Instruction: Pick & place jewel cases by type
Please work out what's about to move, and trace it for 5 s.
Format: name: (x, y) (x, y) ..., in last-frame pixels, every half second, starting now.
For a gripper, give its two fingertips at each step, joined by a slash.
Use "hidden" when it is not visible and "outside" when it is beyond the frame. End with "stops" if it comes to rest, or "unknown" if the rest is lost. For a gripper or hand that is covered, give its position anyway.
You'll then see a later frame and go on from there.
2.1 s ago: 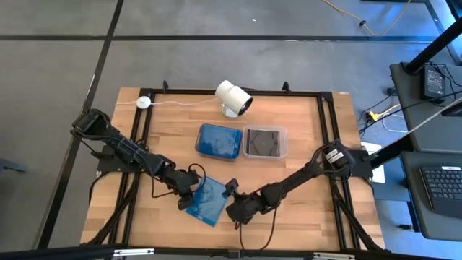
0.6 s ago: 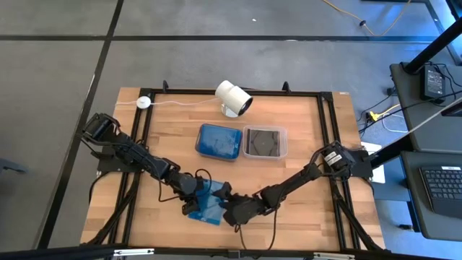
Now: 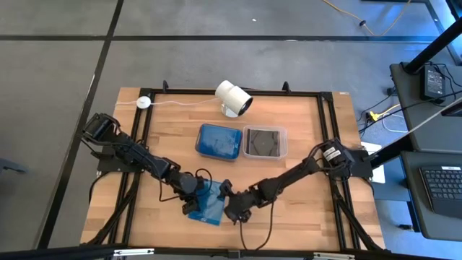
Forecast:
robot's left gripper: (199, 204)/(200, 210) (202, 202)/(203, 208) (189, 190)/(191, 197) (190, 190)/(191, 197) (190, 190)/(191, 198) (191, 192)/(192, 199) (190, 192)/(191, 199) (192, 193)/(193, 200) (196, 203)/(195, 209) (188, 217)/(178, 221) (196, 209)/(186, 215)
robot's right gripper: (226, 209)/(218, 197) (224, 206)/(217, 194) (225, 205)/(217, 193) (221, 203)/(214, 190) (220, 203)/(210, 200) (217, 206)/(207, 202) (215, 204)/(209, 202) (214, 205)/(211, 203) (213, 203)/(212, 203) (214, 208)/(213, 208) (214, 207)/(213, 208)

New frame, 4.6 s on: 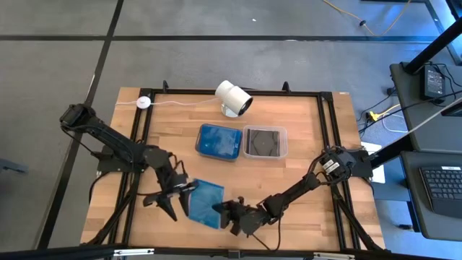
translucent blue jewel case: (205, 204) (206, 205) (206, 206) (206, 207) (205, 209) (206, 209) (207, 207) (209, 205) (212, 203) (217, 192) (230, 148)
robot's left gripper: (187, 216)/(177, 220) (199, 204)/(191, 211) (203, 179)/(201, 185) (201, 179)/(199, 184) (198, 186)/(197, 190) (196, 190)/(195, 191) (196, 190)/(195, 191) (196, 188)/(196, 189) (194, 189)/(193, 190) (204, 180)/(203, 182) (213, 145)/(213, 147)
robot's right gripper: (214, 206)/(213, 207) (214, 207)/(213, 208) (214, 207)/(213, 209) (214, 208)/(213, 210) (214, 209)/(213, 210) (214, 209)/(212, 210) (216, 208)/(213, 207) (220, 204)/(217, 201) (233, 201)/(229, 197) (261, 189)/(261, 182) (262, 187)/(265, 180)

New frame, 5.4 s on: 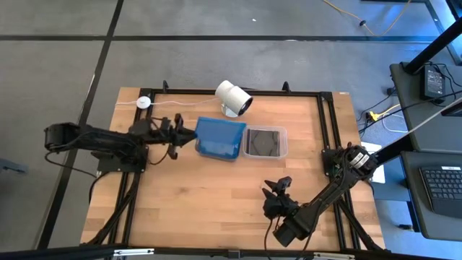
robot's left gripper: (200, 133)/(200, 135) (202, 132)/(202, 134) (205, 136)/(206, 137) (206, 138)/(206, 139) (206, 138)/(207, 140) (206, 140)/(207, 144) (204, 136)/(206, 141) (205, 137)/(206, 142) (208, 137)/(210, 142) (202, 136)/(204, 141) (197, 138)/(199, 143)

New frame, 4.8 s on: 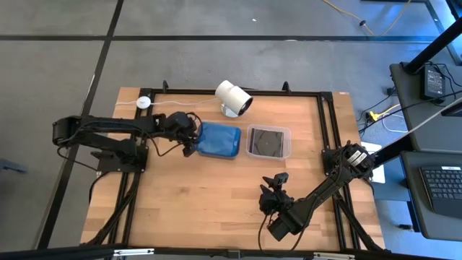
robot's left gripper: (199, 137)/(200, 142) (200, 140)/(201, 145) (201, 151)/(200, 157) (186, 150)/(184, 156) (176, 135)/(175, 142) (180, 136)/(180, 142) stops
robot's right gripper: (261, 185)/(264, 177) (261, 185)/(264, 177) (254, 189)/(256, 180) (263, 178)/(264, 169) (277, 164)/(278, 155) (283, 164)/(282, 155) (289, 161)/(289, 152) (292, 158)/(292, 149) stops

